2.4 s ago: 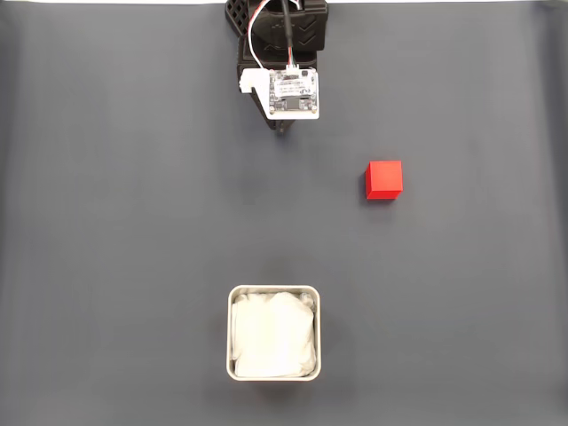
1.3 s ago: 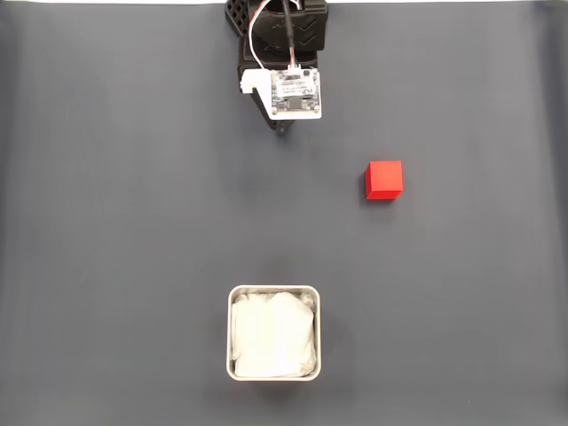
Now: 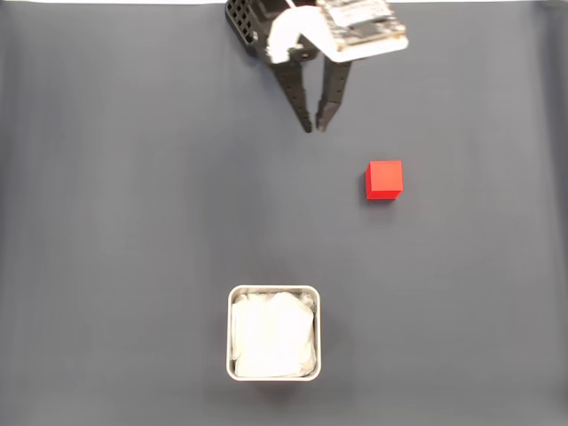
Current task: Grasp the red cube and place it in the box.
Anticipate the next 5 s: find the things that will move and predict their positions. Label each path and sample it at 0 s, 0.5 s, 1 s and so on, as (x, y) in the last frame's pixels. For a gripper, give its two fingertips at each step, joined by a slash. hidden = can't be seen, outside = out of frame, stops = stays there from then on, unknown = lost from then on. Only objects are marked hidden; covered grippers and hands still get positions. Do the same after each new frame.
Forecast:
black robot gripper: (309, 131)/(320, 130) (346, 124)/(358, 120) (365, 127)/(386, 117) (370, 137)/(408, 118) (375, 147)/(426, 120) (373, 157)/(426, 129) (371, 167)/(425, 137) (368, 174)/(422, 145) (368, 181)/(422, 152) (369, 184)/(422, 156) (375, 185)/(428, 156)

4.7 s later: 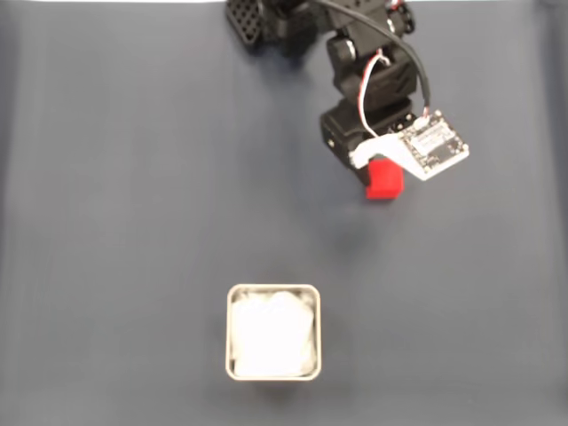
red cube: (384, 179) (393, 179) (399, 179) (403, 178) (405, 178) (407, 182) (410, 186) (411, 197) (412, 212) (390, 241) (363, 274)
black robot gripper: (369, 185)/(422, 156) (378, 185)/(431, 155) (384, 185)/(436, 154) (388, 184)/(434, 156) (389, 184)/(421, 165) (389, 186)/(421, 167) (391, 191)/(423, 172) (391, 201)/(425, 183) (390, 214)/(427, 198) (366, 239)/(408, 228) (337, 266)/(384, 261)

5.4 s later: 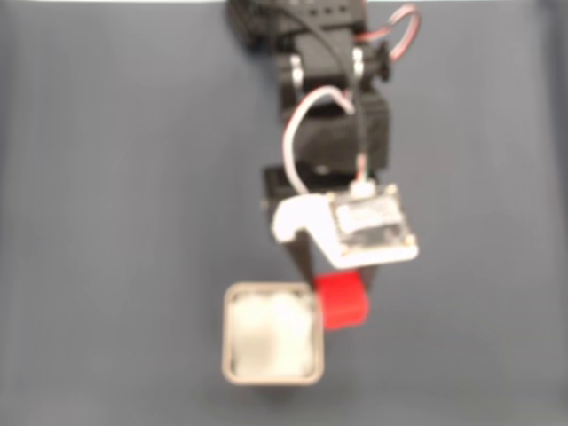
red cube: (342, 300) (304, 316) (278, 329) (270, 335) (269, 335) (270, 334) (265, 328) stops
black robot gripper: (313, 288)/(365, 288) (278, 306)/(330, 310) (253, 318)/(304, 326) (246, 324)/(296, 332) (245, 324)/(300, 330) (246, 326)/(327, 320) (246, 328)/(365, 314) (246, 329)/(380, 313) (257, 295)/(351, 285) (277, 237)/(303, 235) (277, 169)/(287, 171)

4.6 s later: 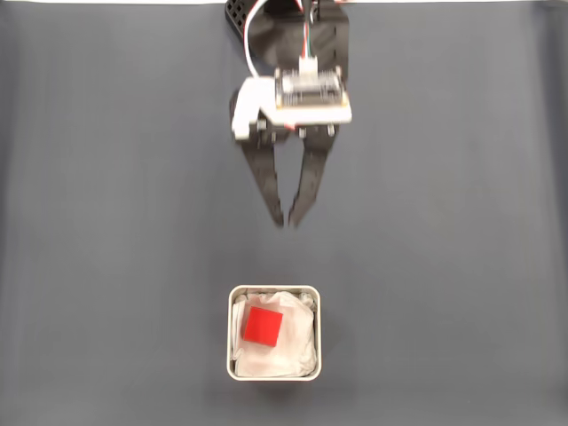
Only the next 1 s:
black robot gripper: (280, 225)/(293, 225) (276, 154)/(286, 157) (275, 129)/(284, 133)

